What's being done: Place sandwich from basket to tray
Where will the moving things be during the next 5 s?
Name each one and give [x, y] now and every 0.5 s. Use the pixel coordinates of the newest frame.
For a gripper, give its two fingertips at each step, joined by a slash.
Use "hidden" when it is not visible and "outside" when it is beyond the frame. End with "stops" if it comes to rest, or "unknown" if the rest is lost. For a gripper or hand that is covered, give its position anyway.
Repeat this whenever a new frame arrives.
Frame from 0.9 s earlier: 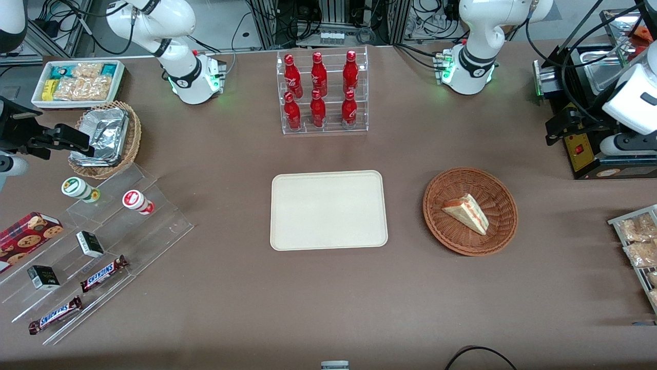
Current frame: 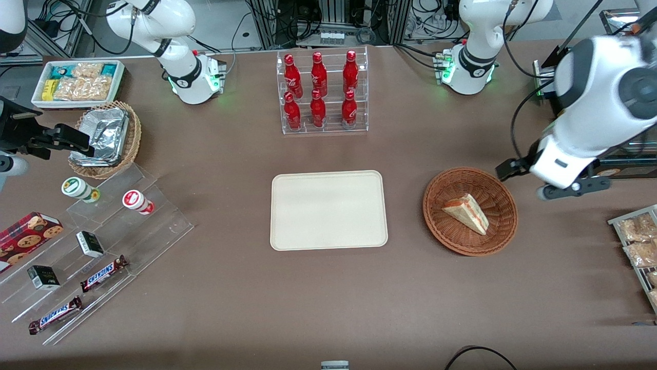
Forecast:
triangular sandwich: [467, 213] [467, 213] [467, 213] [468, 213] [468, 213] [469, 214] [418, 211] [362, 207] [323, 201] stops
gripper: [502, 179]/[537, 171] [471, 201]/[492, 182] [462, 207]/[481, 187] [457, 211]/[474, 192] [462, 209]/[471, 198] [468, 205]/[471, 202] [421, 199]/[426, 196] [352, 188]/[357, 188] [321, 182]/[326, 182] [324, 187]/[328, 187] [310, 188]/[331, 188]

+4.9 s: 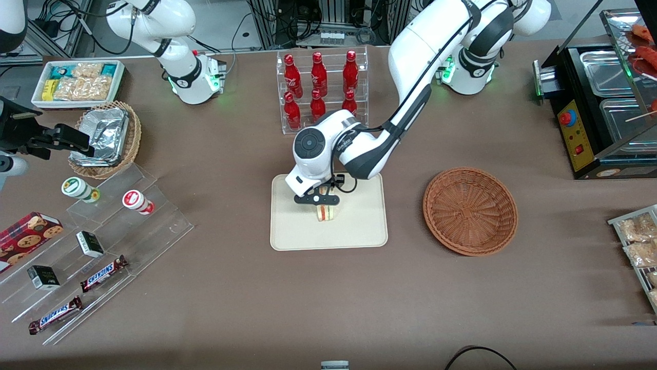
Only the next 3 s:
gripper: [315, 187]/[331, 188] [307, 184]/[337, 184] [376, 205]/[412, 196] [462, 190]/[501, 181] [517, 158]/[559, 153] [537, 155]/[580, 152] [544, 164]/[588, 162]

